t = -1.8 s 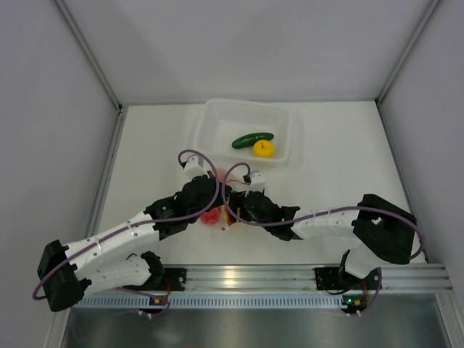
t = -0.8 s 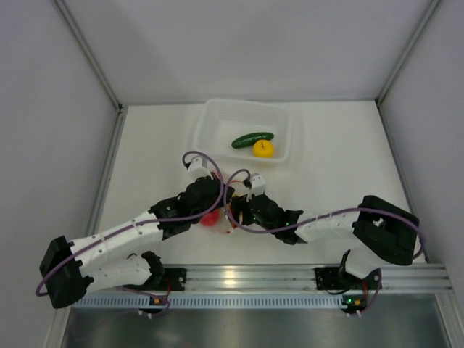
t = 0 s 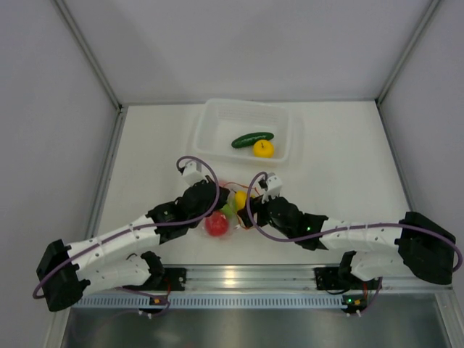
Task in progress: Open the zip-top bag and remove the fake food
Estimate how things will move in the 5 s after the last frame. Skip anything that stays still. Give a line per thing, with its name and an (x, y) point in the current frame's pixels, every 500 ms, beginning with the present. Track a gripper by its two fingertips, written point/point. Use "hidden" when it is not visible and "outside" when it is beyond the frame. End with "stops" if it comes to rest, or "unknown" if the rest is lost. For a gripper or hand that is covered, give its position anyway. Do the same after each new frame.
yellow lemon: (242, 200) (249, 199) (254, 166) (247, 124) (241, 126) (225, 130) (221, 130) (227, 130) stops
dark red apple: hidden (211, 213) (212, 216) (212, 217) (211, 218) (209, 217) (207, 215) (207, 215) (206, 215) (203, 219) (205, 220)
red tomato: (216, 225) (218, 230) (220, 232) (220, 233) (219, 234) (217, 233) (218, 229) (219, 229) (219, 229) (220, 231) (222, 233)
robot's left gripper: (227, 190)/(227, 190) (226, 192)/(226, 192) (228, 195)/(229, 195) (226, 198)/(226, 198) (227, 199)/(227, 199) (230, 195)/(230, 195) (232, 188)/(232, 188) (238, 190)/(238, 189) (232, 192)/(233, 192) (233, 195)/(233, 195) (231, 196)/(231, 196)
robot's right gripper: (239, 211)/(256, 204) (245, 211)/(261, 203) (248, 187)/(265, 181) (243, 122)/(260, 121) (235, 129)/(254, 125) (248, 137)/(266, 133) (248, 193)/(258, 187) (233, 201)/(244, 197) (227, 202)/(238, 201) (214, 204)/(228, 201) (220, 213)/(234, 209)

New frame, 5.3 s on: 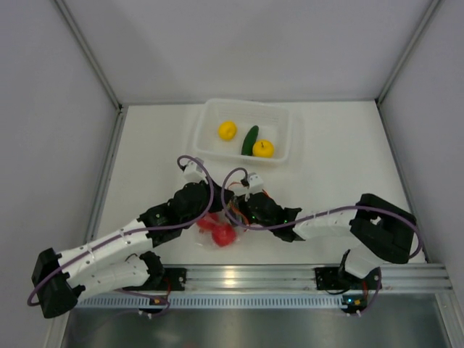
clear zip-top bag with orange seal: (227, 214) (229, 211) (229, 211) (230, 211) (228, 211) (230, 206) (240, 199) (255, 200) (266, 200) (278, 203) (283, 208)
round green fruit: (233, 208) (244, 198) (255, 183) (276, 134) (270, 130) (266, 136) stops
dark red apple: (207, 220) (214, 219) (213, 220) (210, 220) (207, 220) (210, 216) (223, 209) (241, 208) (255, 208) (273, 207) (283, 207)
pink peach: hidden hidden (218, 199) (216, 198) (213, 199) (215, 198) (230, 194) (248, 191) (258, 190) hidden hidden
red tomato: (223, 234) (226, 232) (225, 233) (221, 232) (219, 233) (221, 229) (232, 222) (251, 221) (269, 219) (286, 222) (293, 228)
robot's left gripper: (232, 193)/(232, 193) (230, 195)/(230, 195) (225, 198)/(225, 198) (221, 198)/(221, 198) (221, 198)/(221, 198) (225, 188)/(225, 188) (240, 179)/(240, 179) (253, 180)/(253, 180) (249, 180)/(249, 180) (259, 185)/(259, 185) (261, 191)/(261, 191)
robot's right gripper: (227, 213)/(241, 208) (235, 203)/(249, 198) (247, 191)/(261, 184) (270, 132)/(286, 132) (262, 122)/(283, 121) (265, 137)/(279, 135) (247, 186)/(253, 183) (256, 181)/(262, 179) (288, 180)/(293, 180) (300, 173)/(306, 172) (288, 209)/(297, 206)

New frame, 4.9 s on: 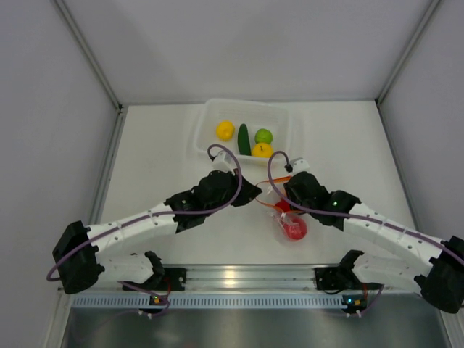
clear zip-top bag with orange seal: (283, 207) (283, 209) (282, 209) (282, 206) (284, 202) (281, 200) (276, 201) (262, 199) (248, 197) (234, 197) (224, 199)
dark red apple: (283, 207) (282, 209) (279, 211) (274, 210) (274, 206) (272, 202) (271, 192) (279, 166) (286, 140) (280, 123) (257, 121)
pink peach: hidden hidden hidden hidden hidden hidden hidden hidden (245, 196) (235, 196) (226, 197)
red tomato: (294, 228) (290, 228) (287, 226) (287, 222) (287, 218) (285, 216) (284, 216) (269, 216) (255, 216) (239, 216) (230, 217)
robot's left gripper: (260, 190)/(260, 190) (263, 195)/(263, 195) (263, 195)/(263, 195) (263, 195)/(263, 195) (263, 195)/(263, 195) (259, 194)/(259, 194) (252, 192)/(252, 192) (248, 191)/(248, 191) (234, 188)/(234, 188) (204, 186)/(204, 186) (199, 189)/(199, 189)
robot's right gripper: (290, 202)/(297, 200) (280, 208)/(290, 205) (265, 209)/(285, 205) (264, 207)/(285, 203) (266, 198)/(285, 195) (262, 196)/(281, 193) (265, 198)/(283, 192) (259, 199)/(274, 191) (265, 171)/(282, 163) (270, 130)/(288, 130) (249, 121)/(266, 119)

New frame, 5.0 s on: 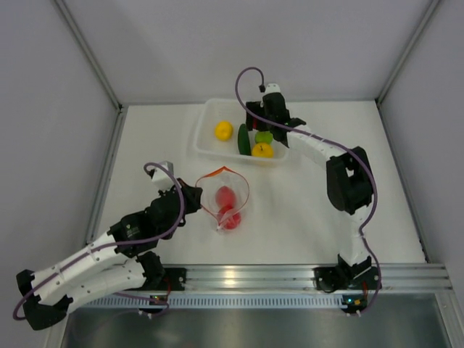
clear zip-top bag with orange seal: (223, 199) (227, 199) (233, 201) (239, 203) (244, 204) (258, 201) (272, 199) (276, 199) (274, 201) (272, 203) (268, 202)
pink peach: (225, 197) (225, 198) (226, 199) (230, 199) (238, 200) (252, 197) (266, 195) (269, 196) (266, 199) (263, 203) (257, 200)
red tomato: (229, 217) (230, 218) (231, 218) (232, 219) (236, 221) (254, 219) (272, 217) (278, 217) (276, 217) (275, 218) (272, 216)
robot's left gripper: (199, 189)/(199, 189) (204, 189)/(204, 189) (213, 189)/(213, 189) (226, 188)/(226, 188) (239, 188)/(240, 188) (246, 190)/(246, 190) (246, 189)/(246, 189) (250, 192)/(250, 192) stops
robot's right gripper: (247, 123)/(267, 121) (250, 114)/(273, 112) (246, 151)/(257, 147) (240, 190)/(247, 187) (238, 193)/(245, 192) (242, 196)/(246, 196) (278, 185)/(281, 185) (282, 188)/(286, 187) (264, 196)/(275, 193) (254, 201)/(270, 196) (249, 199)/(267, 194)

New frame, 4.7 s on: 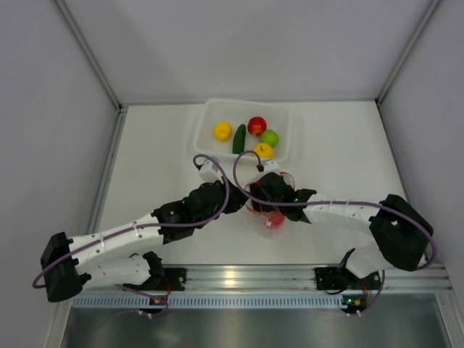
clear zip-top bag with orange seal: (270, 204) (266, 200) (265, 197) (262, 195) (262, 196) (262, 197) (261, 197) (263, 199) (265, 203) (263, 198) (259, 200)
pink peach: (261, 203) (255, 199) (254, 197) (253, 190) (250, 189) (247, 188) (241, 193) (238, 192) (233, 189) (228, 185) (229, 166)
red tomato: (274, 217) (271, 215) (269, 213) (266, 207) (269, 207) (273, 206) (273, 207) (278, 210) (281, 217) (279, 214) (275, 210)
robot's left gripper: (249, 194)/(249, 194) (247, 195)/(247, 195) (244, 193)/(244, 193) (239, 190)/(240, 190) (229, 188)/(230, 188) (235, 193)/(235, 193) (229, 192)/(229, 192) (233, 196)/(233, 196) (234, 194)/(234, 194) (233, 190)/(233, 190) (231, 195)/(231, 195)
robot's right gripper: (253, 202)/(269, 197) (248, 200)/(267, 195) (248, 197)/(264, 192) (246, 196)/(262, 189) (249, 199)/(264, 191) (242, 196)/(257, 187) (238, 203)/(250, 193) (234, 202)/(244, 192) (230, 196)/(235, 193) (225, 188)/(228, 188) (226, 184)/(225, 183)

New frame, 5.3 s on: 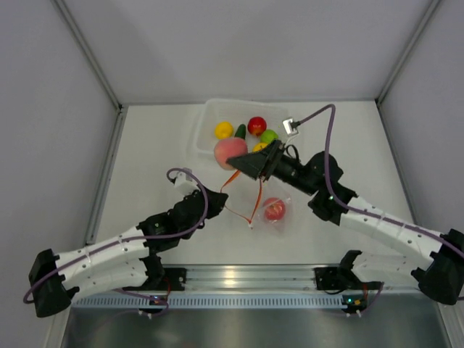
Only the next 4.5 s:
clear zip-top bag with orange seal: (257, 202) (219, 199) (199, 198) (210, 198) (223, 204) (227, 207) (226, 210) (223, 211) (218, 214) (216, 216)
pink peach: (231, 153) (259, 112) (250, 120) (244, 135) (249, 140) stops
red tomato: (273, 209) (218, 210) (188, 214) (206, 212) (208, 216) (213, 217) (212, 217) (212, 218) (208, 221) (204, 223)
robot's left gripper: (225, 195)/(225, 195) (193, 187)/(193, 187) (178, 183)/(178, 183) (190, 187)/(190, 187) (212, 187)/(212, 187) (222, 190)/(222, 189) (224, 190)/(224, 190) (218, 191)/(218, 191) (215, 194)/(215, 193) (213, 196)/(213, 196)
robot's right gripper: (229, 158)/(233, 157) (256, 111)/(269, 115) (239, 122)/(259, 123) (248, 126)/(270, 126) (253, 160)/(265, 155) (232, 189)/(241, 185) (227, 196)/(233, 194) (213, 197)/(217, 196) (211, 205)/(217, 203) (201, 213)/(214, 206)

